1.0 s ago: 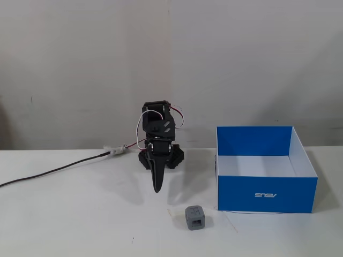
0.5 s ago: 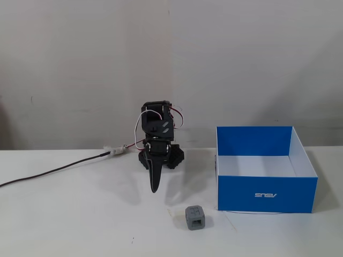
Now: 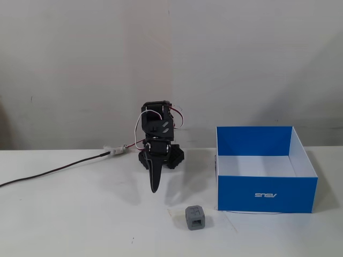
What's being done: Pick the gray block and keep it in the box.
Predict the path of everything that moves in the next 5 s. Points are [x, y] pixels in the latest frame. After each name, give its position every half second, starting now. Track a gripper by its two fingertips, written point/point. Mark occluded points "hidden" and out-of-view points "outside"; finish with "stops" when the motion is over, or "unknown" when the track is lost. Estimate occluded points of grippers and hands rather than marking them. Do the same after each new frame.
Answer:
gray block: [195, 217] [195, 217] [195, 217] [195, 217] [195, 217] [195, 218] [192, 206] [187, 175] [225, 108] [248, 118] hidden
gripper: [160, 195]/[160, 195] [160, 195]/[160, 195] [159, 184]/[159, 184] [177, 167]/[177, 164] [192, 184]/[195, 189] [200, 207]/[205, 227] [198, 222]/[199, 231] [191, 180]/[192, 186] [229, 117]/[234, 115] [249, 126]/[258, 124] [246, 158]/[264, 164]

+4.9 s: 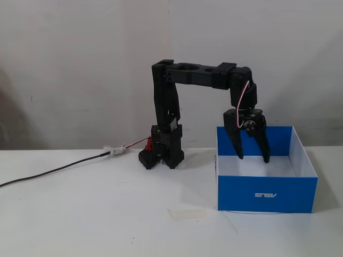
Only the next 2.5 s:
gripper: [246, 158]/[263, 163] [215, 138]/[215, 138] [161, 184]/[161, 184] [158, 192]/[158, 192] [159, 192]/[159, 192] [161, 194]/[161, 194]

